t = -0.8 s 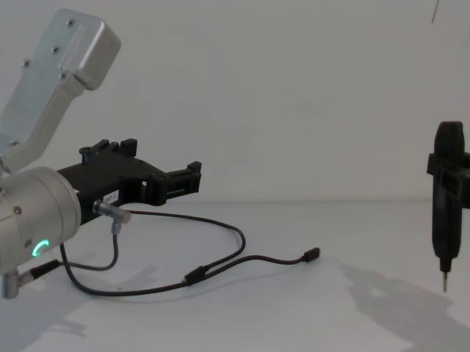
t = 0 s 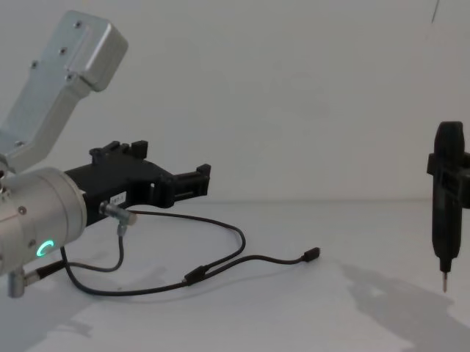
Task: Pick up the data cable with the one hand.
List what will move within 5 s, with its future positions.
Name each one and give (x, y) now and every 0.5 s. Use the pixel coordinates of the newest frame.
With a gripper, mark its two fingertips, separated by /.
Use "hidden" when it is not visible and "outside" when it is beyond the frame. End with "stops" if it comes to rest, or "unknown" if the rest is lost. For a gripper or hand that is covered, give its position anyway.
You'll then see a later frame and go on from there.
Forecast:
left gripper: (205, 173)/(141, 149) (236, 194)/(177, 167) (267, 237)/(214, 207) (278, 278)/(235, 246) (282, 287)/(246, 255) (282, 275)/(250, 245) (282, 274)/(250, 245) (282, 275)/(249, 248) (281, 276)/(248, 251) (279, 271)/(254, 252) (276, 265)/(261, 252)

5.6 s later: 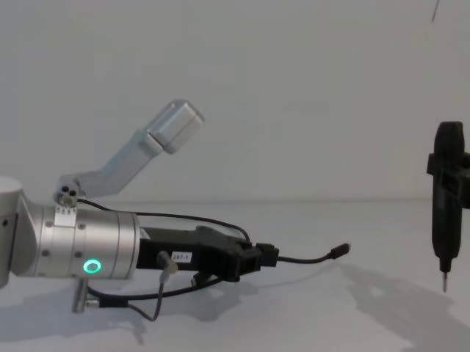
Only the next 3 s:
black data cable: (198, 255) (205, 252) (211, 249) (217, 246) stops
black electric screwdriver: (447, 199) (444, 190) (441, 180) (438, 170) (433, 160) (427, 149) (422, 139)
left gripper: (272, 257)/(269, 252) (273, 248)/(270, 242) (274, 238)/(272, 232) (275, 229)/(274, 221) stops
right gripper: (443, 167)/(432, 164) (441, 156)/(430, 153) (438, 145)/(428, 142) (436, 134)/(426, 131) (432, 122)/(422, 120) (428, 109)/(419, 108) (424, 97)/(415, 96)

